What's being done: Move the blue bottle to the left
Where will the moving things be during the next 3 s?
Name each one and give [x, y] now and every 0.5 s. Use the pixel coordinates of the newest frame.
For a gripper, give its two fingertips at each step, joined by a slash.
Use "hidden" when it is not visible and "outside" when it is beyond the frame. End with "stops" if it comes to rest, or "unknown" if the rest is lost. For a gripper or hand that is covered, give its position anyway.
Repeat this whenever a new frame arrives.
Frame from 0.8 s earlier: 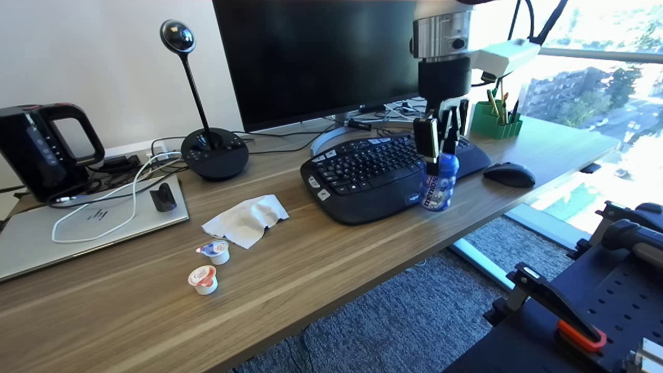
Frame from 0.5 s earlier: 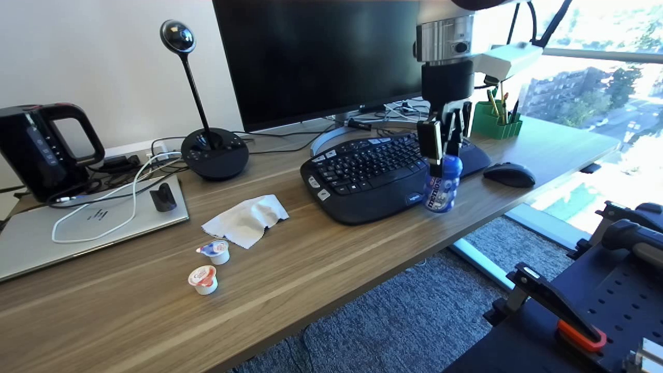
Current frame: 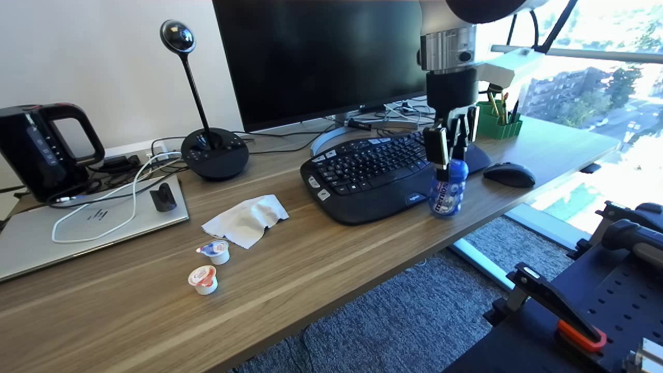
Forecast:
gripper: [457, 167]/[443, 179] [460, 167]/[448, 180] [460, 161]/[445, 179] [462, 153]/[442, 174] [481, 124]/[456, 140] [512, 87]/[483, 99] [539, 68]/[510, 78]

